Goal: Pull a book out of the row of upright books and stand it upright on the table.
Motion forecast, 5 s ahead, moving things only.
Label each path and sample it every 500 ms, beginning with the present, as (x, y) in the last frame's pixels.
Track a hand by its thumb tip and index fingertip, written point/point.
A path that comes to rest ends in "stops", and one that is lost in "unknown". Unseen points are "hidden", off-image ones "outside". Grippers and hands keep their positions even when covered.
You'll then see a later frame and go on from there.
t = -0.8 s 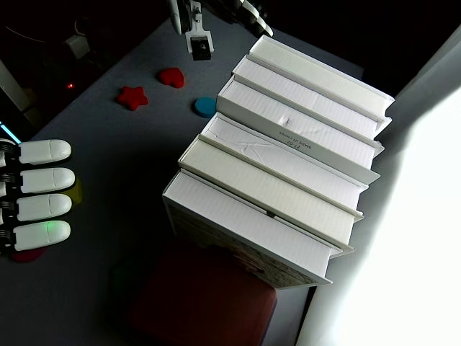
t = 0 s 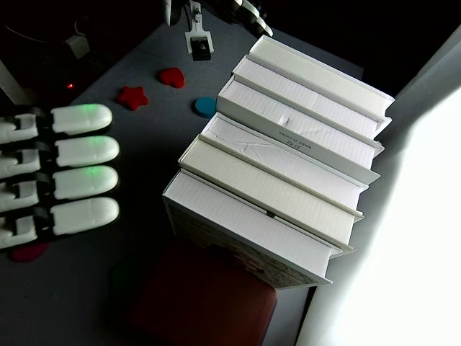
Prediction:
white fashion book with creased edge: (254, 190) (254, 190) (254, 190) (230, 172) (205, 154) (192, 145) (191, 144) (185, 147) (177, 150) (155, 141) (109, 115)
book with brown picture cover: (232, 235) (232, 235) (232, 235) (232, 235) (230, 236) (231, 237) (232, 237) (227, 244) (222, 253) (217, 261) (214, 266)
book with cream pages: (244, 212) (244, 212) (244, 212) (243, 212) (242, 213) (243, 214) (243, 214) (240, 220) (235, 228) (231, 235) (229, 240)
white book with column logo: (265, 169) (265, 169) (265, 169) (265, 169) (265, 169) (265, 169) (265, 169) (265, 166) (264, 162) (262, 158) (259, 155)
left robot hand: (25, 220)/(119, 210) (86, 204)/(188, 191) (148, 187)/(258, 173) (116, 152)/(218, 129) (81, 126)/(174, 95) (61, 125)/(148, 94) (49, 82)/(143, 43) (66, 94)/(146, 49) (91, 121)/(149, 71) (91, 128)/(134, 79) (55, 104)/(92, 63)
right robot hand: (169, 25)/(272, 35) (168, 27)/(265, 38) (166, 28)/(259, 40) (167, 25)/(261, 39) (166, 22)/(261, 37) (167, 22)/(261, 37) (168, 22)/(261, 37) (169, 22)/(261, 35) (169, 22)/(261, 32) (170, 22)/(260, 30) (171, 23)/(258, 28)

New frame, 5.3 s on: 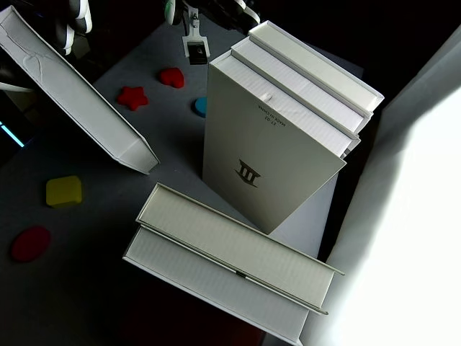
white fashion book with creased edge: (82, 99) (91, 94) (133, 81) (131, 84) (129, 87) (124, 92) (118, 99) (108, 121) (84, 198) (75, 237) (75, 242)
left robot hand: (33, 90)/(67, 54) (59, 80)/(94, 46) (106, 64)/(137, 30) (90, 74)/(132, 35) (76, 83)/(127, 39) (67, 85)/(133, 32) (65, 94)/(177, 20) (79, 115)/(197, 74) (46, 131)/(160, 91) (15, 130)/(112, 92) (1, 159)/(46, 134)
right robot hand: (171, 24)/(257, 27) (168, 19)/(258, 27) (165, 22)/(261, 24) (171, 22)/(262, 23) (175, 21)/(264, 22) (174, 20)/(264, 22) (175, 20)/(264, 21) (176, 21)/(264, 21) (176, 21)/(264, 21) (175, 22)/(262, 19) (173, 9)/(268, 16)

